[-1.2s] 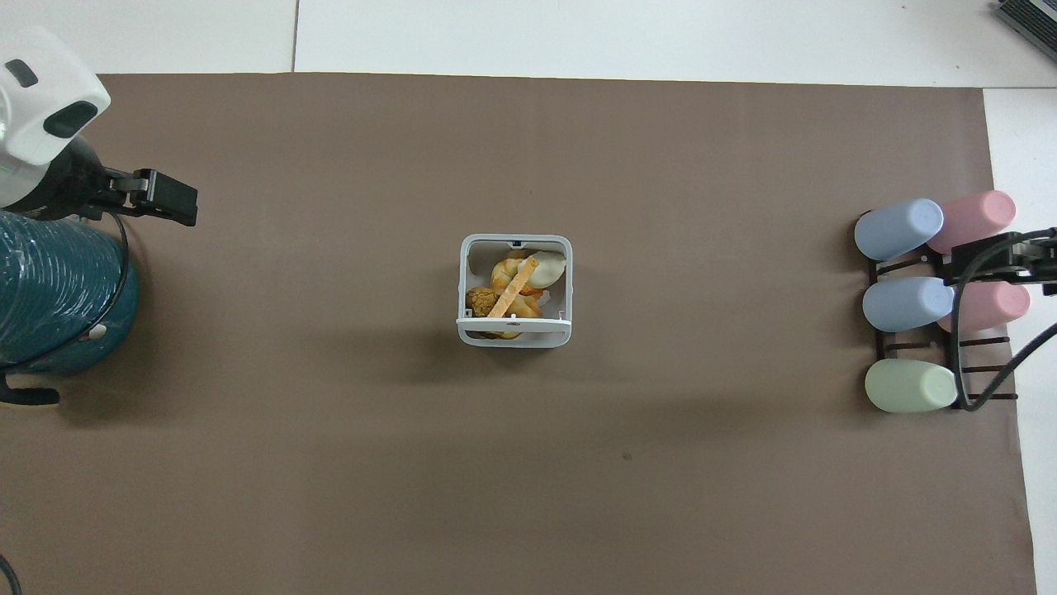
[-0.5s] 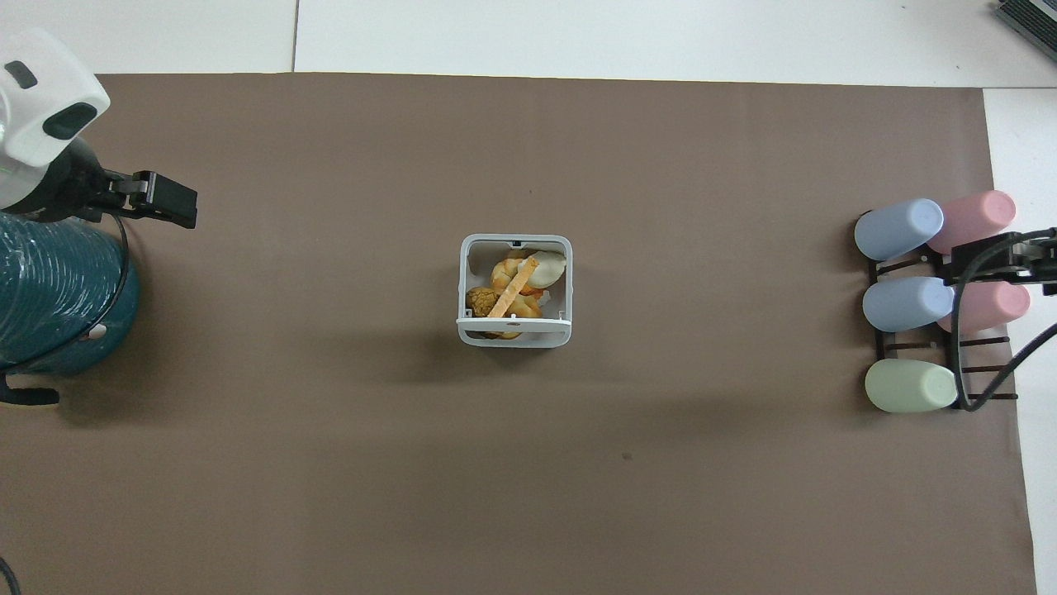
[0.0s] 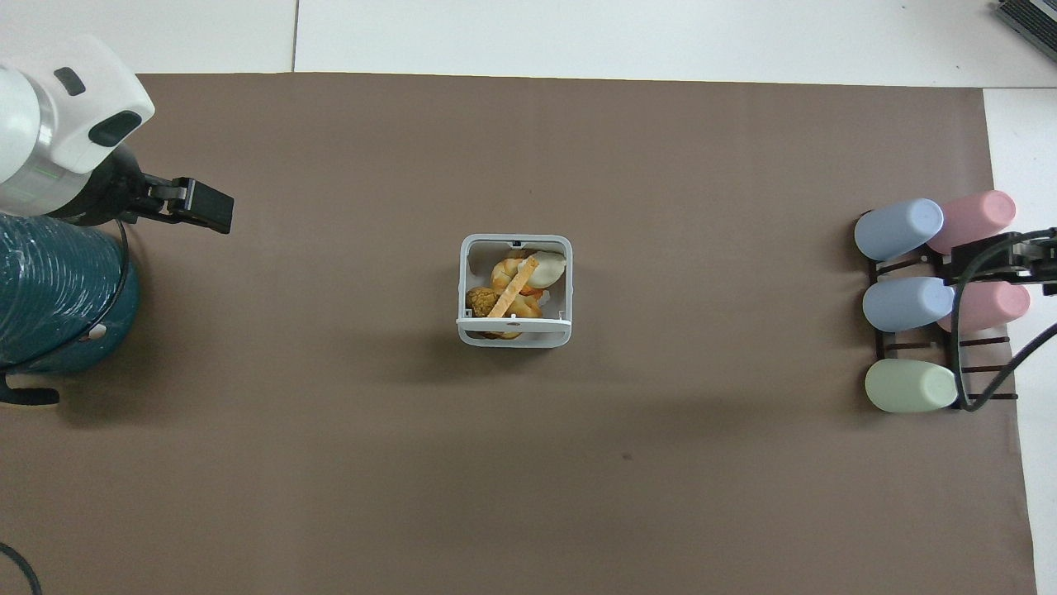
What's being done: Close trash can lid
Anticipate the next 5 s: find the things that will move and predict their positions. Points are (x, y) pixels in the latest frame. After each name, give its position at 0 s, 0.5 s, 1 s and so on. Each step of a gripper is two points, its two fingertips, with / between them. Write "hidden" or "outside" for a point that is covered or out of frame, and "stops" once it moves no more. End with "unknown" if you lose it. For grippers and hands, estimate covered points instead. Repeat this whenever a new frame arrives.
white trash can lid: (514, 327) (514, 327) (514, 327) (514, 327) (514, 326) (515, 318) (517, 309) (516, 298) (515, 291) stops
robot's left gripper: (221, 220)/(134, 211) (260, 231)/(215, 232) (370, 289)/(364, 290) (437, 308)/(436, 309) (478, 316)/(477, 316) (486, 293)/(485, 293) (496, 279)/(495, 279) (515, 264)/(514, 264) (516, 243)/(515, 243) (516, 240)/(515, 241) (505, 235)/(504, 235)

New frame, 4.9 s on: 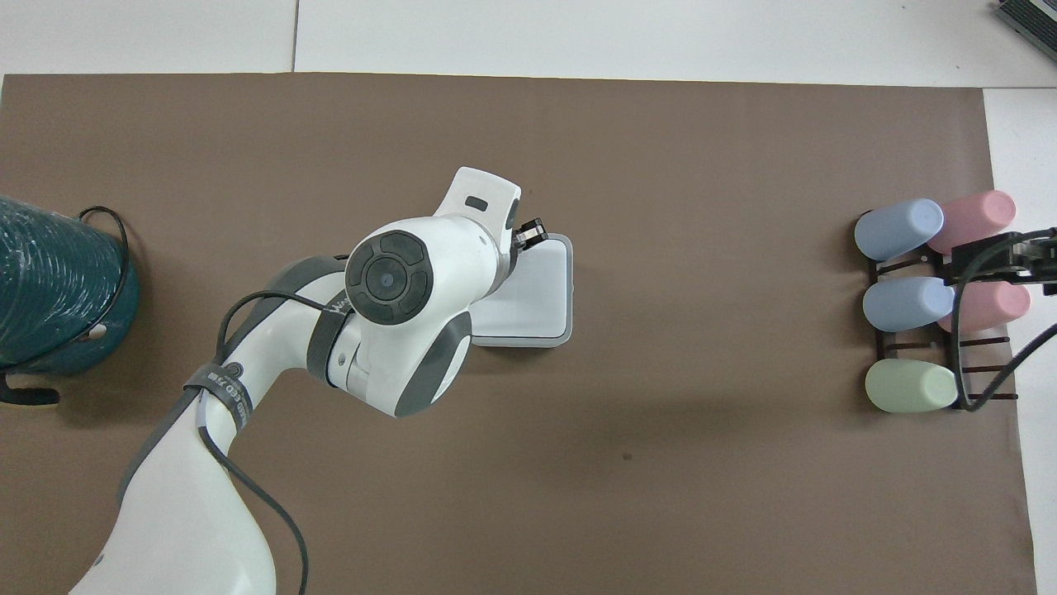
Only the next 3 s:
robot's left gripper: (508, 235)/(508, 236) (445, 215)/(444, 216) (295, 203)/(295, 203) (186, 231)/(185, 231) (168, 244)/(167, 244) (184, 252)/(129, 252) (187, 248)/(94, 247)

